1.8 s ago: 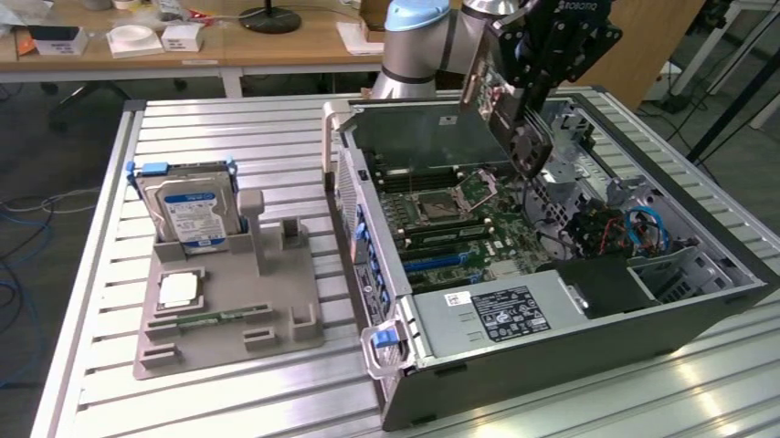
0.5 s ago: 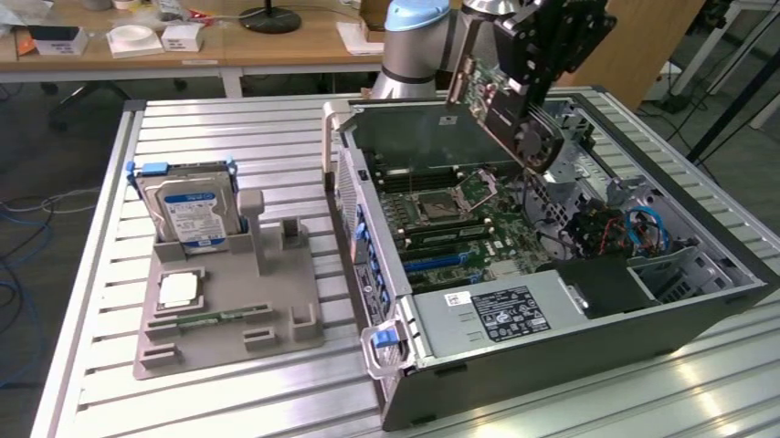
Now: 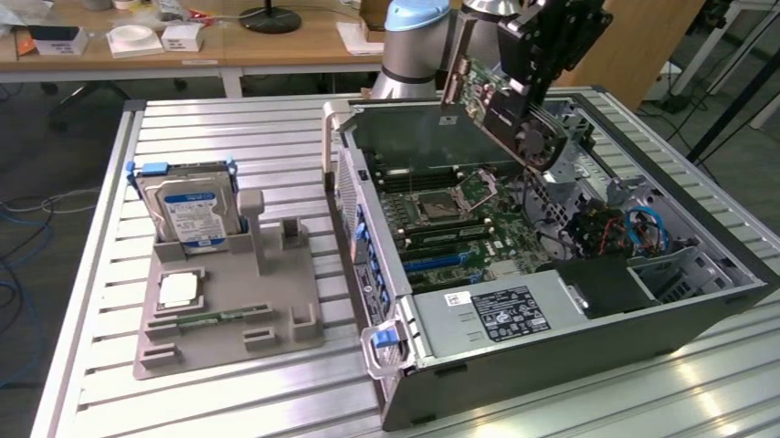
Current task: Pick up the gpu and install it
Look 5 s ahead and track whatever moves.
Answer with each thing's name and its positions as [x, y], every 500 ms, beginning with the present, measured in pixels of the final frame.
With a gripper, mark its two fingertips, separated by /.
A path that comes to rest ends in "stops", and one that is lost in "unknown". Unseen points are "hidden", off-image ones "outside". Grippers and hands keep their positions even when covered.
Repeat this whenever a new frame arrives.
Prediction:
graphics card: [507, 119] [505, 119] [503, 119] [501, 118] [499, 118] [497, 118] [496, 118] stops

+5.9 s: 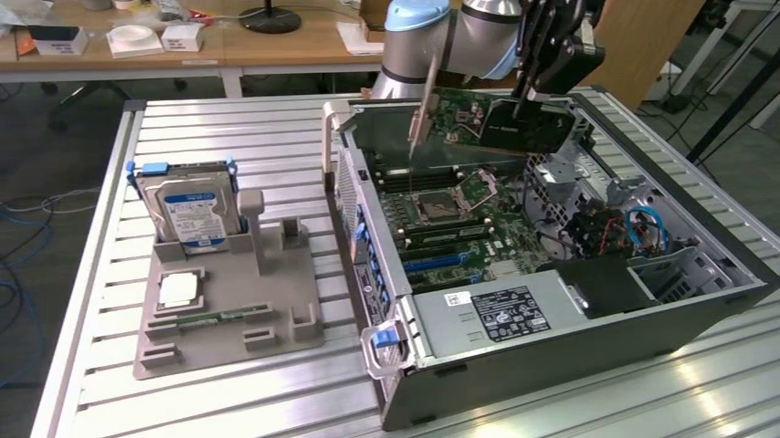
graphics card: [490, 122] [490, 123] [490, 124] [490, 126] [489, 128] [487, 132] [483, 134] [479, 136] [478, 143] [477, 149] [476, 156]
gripper: [517, 107]/[521, 115] [516, 107]/[521, 116] [516, 107]/[522, 116] [515, 108]/[523, 116] [515, 108]/[523, 116] [513, 113]/[521, 122] [507, 114]/[514, 123] [504, 117]/[510, 126] [503, 124]/[510, 133] [502, 131]/[508, 140] [501, 137]/[507, 146]

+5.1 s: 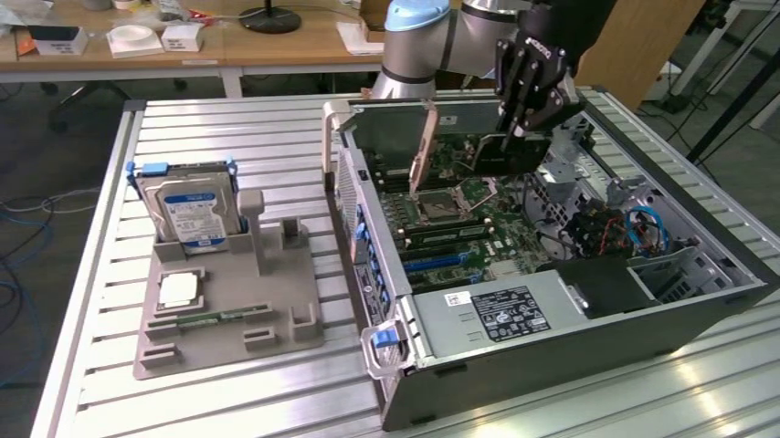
graphics card: [475, 157] [473, 164] [471, 168] [470, 169] [468, 175] [464, 181] [456, 189] [453, 199] [452, 207] [448, 212] [447, 218]
gripper: [500, 139]/[507, 147] [498, 145]/[504, 154] [497, 149]/[503, 158] [496, 150]/[502, 158] [494, 155]/[500, 164] [491, 161]/[497, 170] [480, 171]/[485, 180] [476, 177]/[482, 186] [473, 187]/[479, 196] [468, 193]/[474, 202] [464, 199]/[469, 207]

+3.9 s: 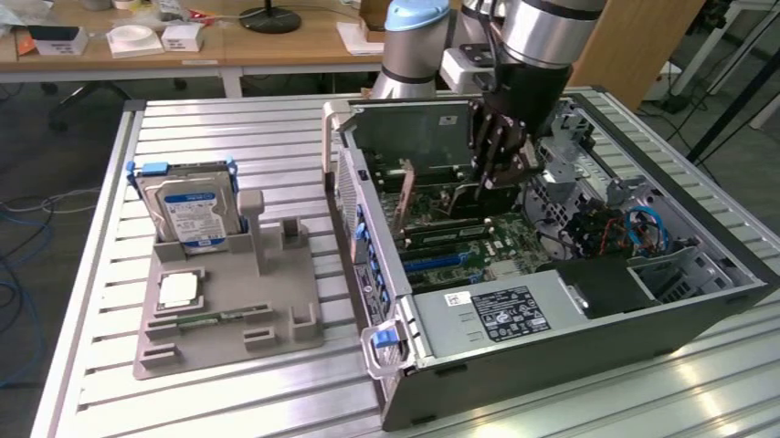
graphics card: [452, 206] [449, 211] [447, 217] [446, 226] [447, 229] [447, 231] [447, 232] [447, 233] [446, 233] [444, 235] [440, 240]
gripper: [474, 186]/[479, 195] [470, 192]/[475, 201] [465, 197]/[470, 206] [466, 208]/[471, 217] [468, 216]/[473, 225] [466, 213]/[472, 223] [467, 215]/[472, 224] [467, 215]/[472, 224] [466, 217]/[470, 226] [465, 218]/[470, 227] [460, 222]/[464, 232]

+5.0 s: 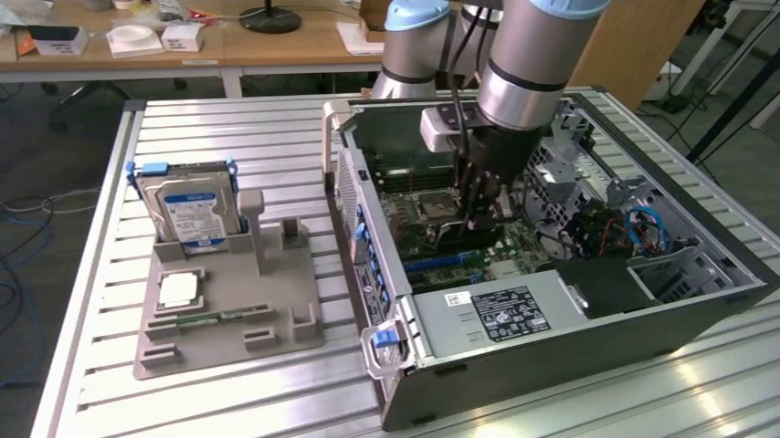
gripper: [460, 222]/[464, 232] [456, 227]/[460, 236] [453, 229]/[458, 238] [451, 229]/[455, 239] [450, 230]/[454, 239] [449, 231]/[453, 241] stops

